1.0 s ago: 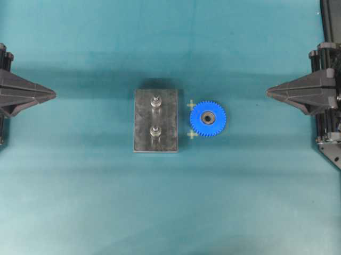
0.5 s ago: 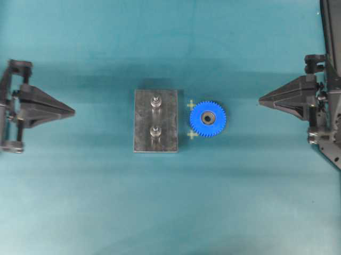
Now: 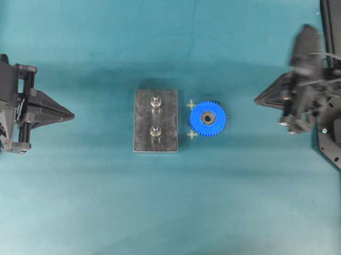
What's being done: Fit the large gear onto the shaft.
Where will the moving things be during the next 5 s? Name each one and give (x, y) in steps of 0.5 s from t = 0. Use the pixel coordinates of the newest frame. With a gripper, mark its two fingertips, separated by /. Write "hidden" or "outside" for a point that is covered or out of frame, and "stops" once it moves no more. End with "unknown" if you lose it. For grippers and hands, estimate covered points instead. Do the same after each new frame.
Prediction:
large blue gear: (208, 118) (208, 118) (208, 118) (208, 118) (208, 118) (208, 118) (207, 119) (193, 108) (168, 96) (155, 94) (156, 95)
right gripper: (255, 100)/(255, 102) (234, 103)/(246, 108) (216, 105)/(235, 112) (205, 110)/(223, 116) (202, 114)/(219, 120) (200, 116)/(217, 122) (202, 117)/(212, 120) (189, 106)/(199, 109) (163, 94)/(173, 98) (151, 93)/(161, 96) (152, 93)/(162, 97)

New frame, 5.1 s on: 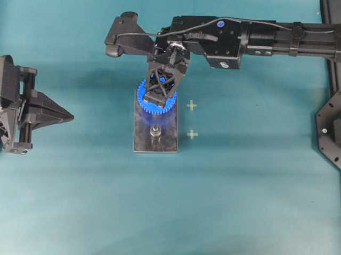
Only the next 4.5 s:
right gripper: (152, 94)/(162, 97) (152, 95)/(162, 98) (150, 94)/(160, 97) (150, 96)/(160, 99) (149, 96)/(163, 100) (143, 102)/(162, 108) (146, 101)/(166, 107) (154, 101)/(176, 108) (170, 105)/(197, 111) (180, 107)/(209, 114)

